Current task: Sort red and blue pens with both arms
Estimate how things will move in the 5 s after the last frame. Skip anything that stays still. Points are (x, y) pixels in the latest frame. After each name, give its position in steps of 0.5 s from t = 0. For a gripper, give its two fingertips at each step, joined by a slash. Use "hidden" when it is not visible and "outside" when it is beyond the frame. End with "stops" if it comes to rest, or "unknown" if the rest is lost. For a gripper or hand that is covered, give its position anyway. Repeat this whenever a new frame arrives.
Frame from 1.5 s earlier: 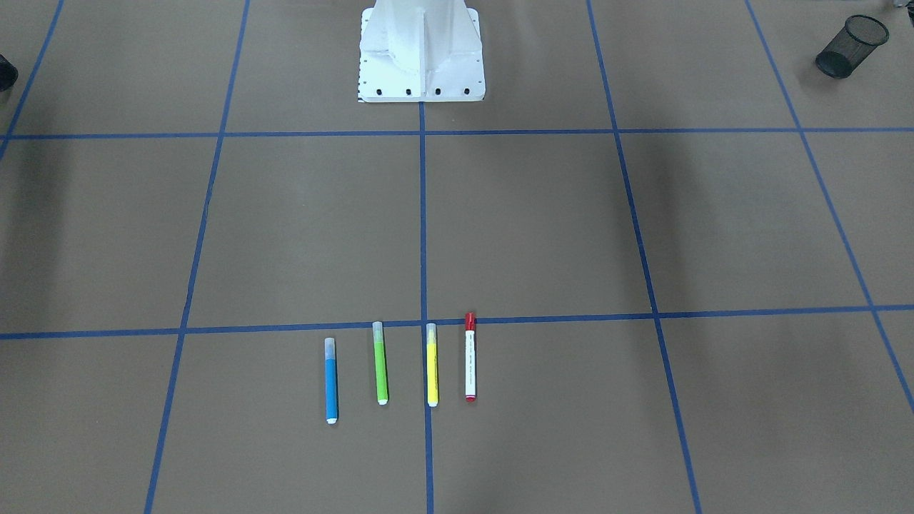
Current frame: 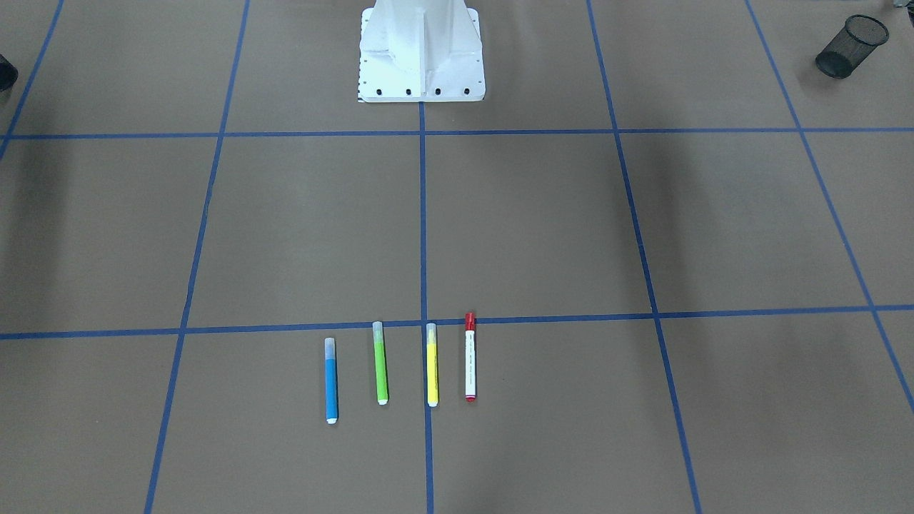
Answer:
robot's left gripper: outside outside outside outside outside/(866, 255) (806, 305)/(745, 291) (680, 322)/(620, 313) (547, 317)/(489, 311) (515, 327)/(460, 321) (498, 327)/(452, 322) (490, 330)/(451, 327)
robot's right gripper: outside outside outside outside outside outside (40, 269)/outside (126, 279)/(62, 286) (156, 285)/(93, 289) (173, 287)/(110, 291) (172, 289)/(109, 292)

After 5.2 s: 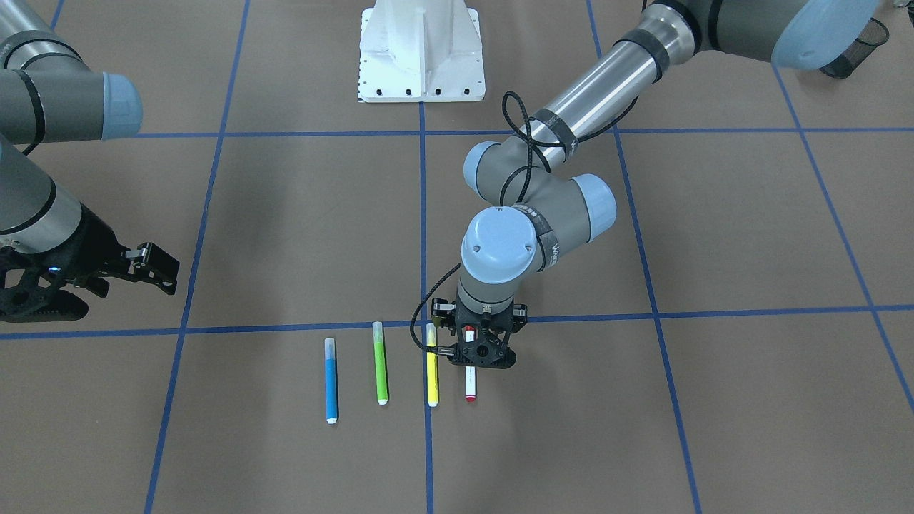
red and white marker: (470, 357) (470, 357) (469, 357) (468, 356) (466, 356) (491, 369) (531, 390) (566, 407) (575, 407) (584, 407) (592, 407)
robot's left gripper: (490, 333)/(451, 329) (485, 335)/(454, 333) (480, 335)/(458, 333) (480, 335)/(460, 333) (475, 333)/(461, 332) (470, 336)/(461, 335) (517, 361)/(507, 361) (569, 373)/(558, 374) (582, 373)/(572, 373) stops
robot's right gripper: (171, 289)/(108, 292) (170, 289)/(107, 292) (169, 291)/(106, 293) (168, 291)/(106, 293) (168, 291)/(106, 293) (169, 291)/(107, 294) (202, 297)/(138, 302) (273, 334)/(210, 338) (323, 346)/(264, 351) (346, 344)/(292, 348) (345, 348)/(295, 351)

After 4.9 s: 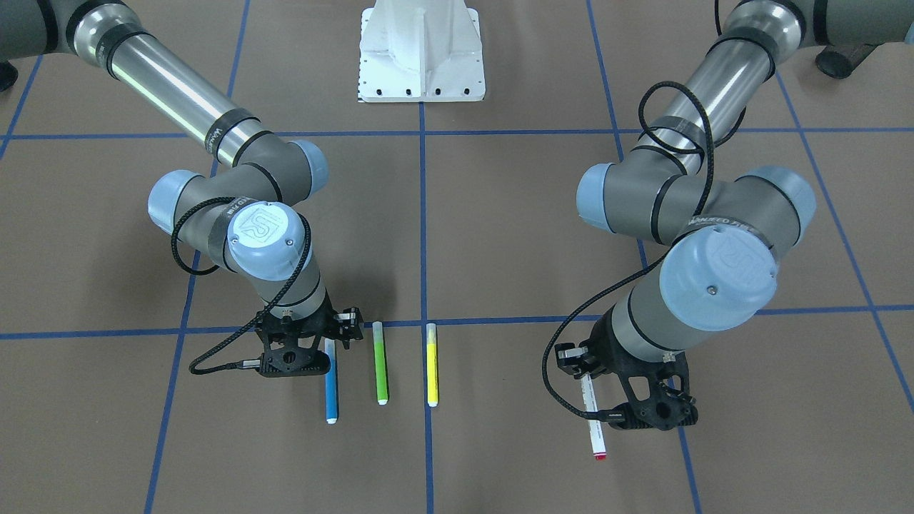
red and white marker: (591, 407) (597, 405) (603, 403) (606, 402) (609, 402) (620, 398) (717, 369) (797, 344) hidden hidden hidden
blue marker: (330, 380) (330, 380) (330, 380) (326, 379) (323, 379) (311, 376) (215, 352) (136, 333) hidden hidden hidden
robot's left gripper: (585, 372)/(575, 372) (588, 371)/(578, 371) (598, 369)/(588, 369) (599, 369)/(589, 369) (599, 369)/(589, 369) (609, 368)/(598, 368) (696, 366)/(685, 366) (796, 294)/(785, 293) (899, 220)/(887, 219) outside outside
robot's right gripper: (346, 346)/(294, 349) (350, 357)/(301, 361) (350, 359)/(305, 362) (345, 360)/(309, 362) (333, 361)/(323, 362) (325, 355)/(315, 356) (244, 338)/(232, 340) (124, 301)/(110, 304) outside outside outside

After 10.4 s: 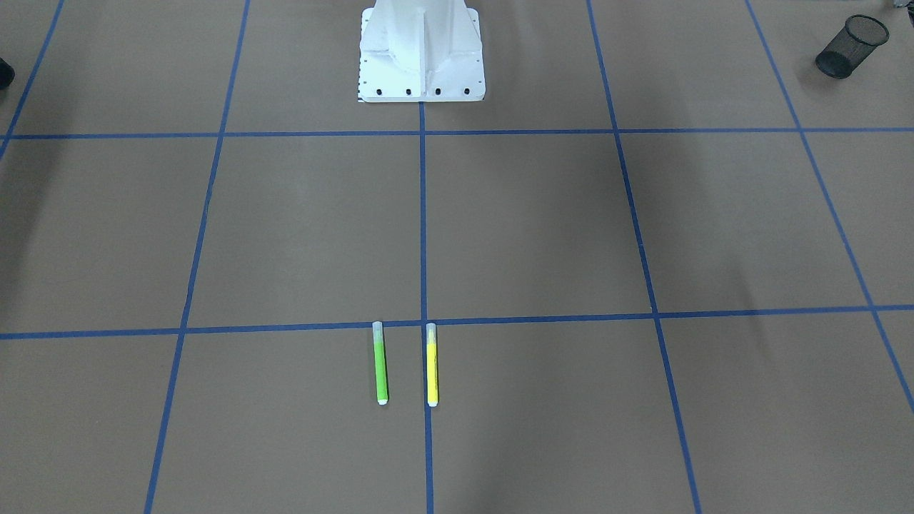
red and white marker: hidden hidden hidden hidden hidden (881, 7) (877, 8) (872, 8) (866, 13) (861, 24) (856, 34)
robot's left gripper: outside outside outside outside outside outside outside outside outside outside outside/(911, 21)

